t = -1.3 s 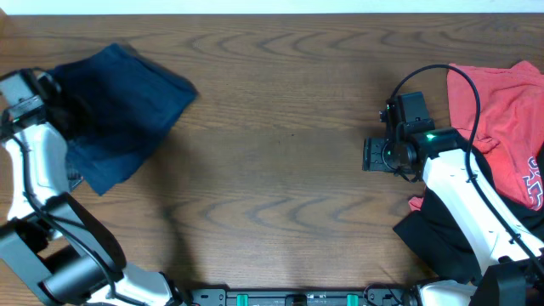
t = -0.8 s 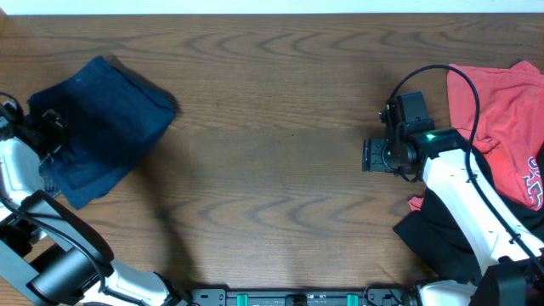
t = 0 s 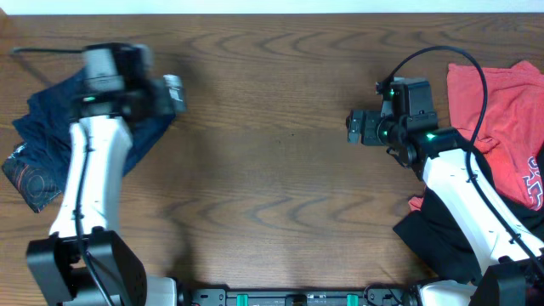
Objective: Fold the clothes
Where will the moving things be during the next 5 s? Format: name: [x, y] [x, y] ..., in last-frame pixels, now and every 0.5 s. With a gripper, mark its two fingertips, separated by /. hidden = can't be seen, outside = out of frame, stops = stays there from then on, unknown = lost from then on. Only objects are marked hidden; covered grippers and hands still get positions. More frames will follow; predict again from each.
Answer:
robot's left gripper: [150, 99]/[190, 95] [165, 129]/[208, 131] [155, 140]/[203, 145] [156, 140]/[204, 146] [156, 140]/[204, 146] [156, 140]/[203, 146] [156, 140]/[204, 146] [156, 140]/[204, 146] [156, 140]/[204, 146] [143, 155]/[194, 161] [152, 171]/[199, 175]
robot's right gripper: [348, 119]/[387, 121] [377, 121]/[420, 127] [396, 138]/[443, 149] [396, 144]/[443, 155] [405, 150]/[452, 160] [410, 165]/[454, 172] [403, 169]/[449, 171] stops

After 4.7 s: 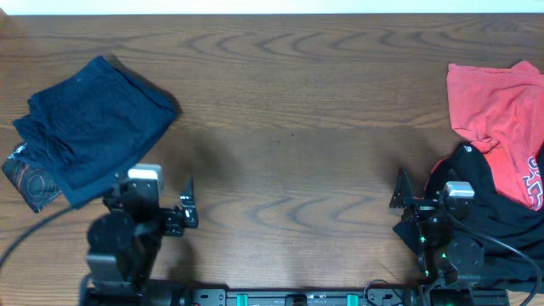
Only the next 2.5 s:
robot's left gripper: [142, 174]/[193, 178] [153, 167]/[199, 170] [151, 172]/[196, 173] stops

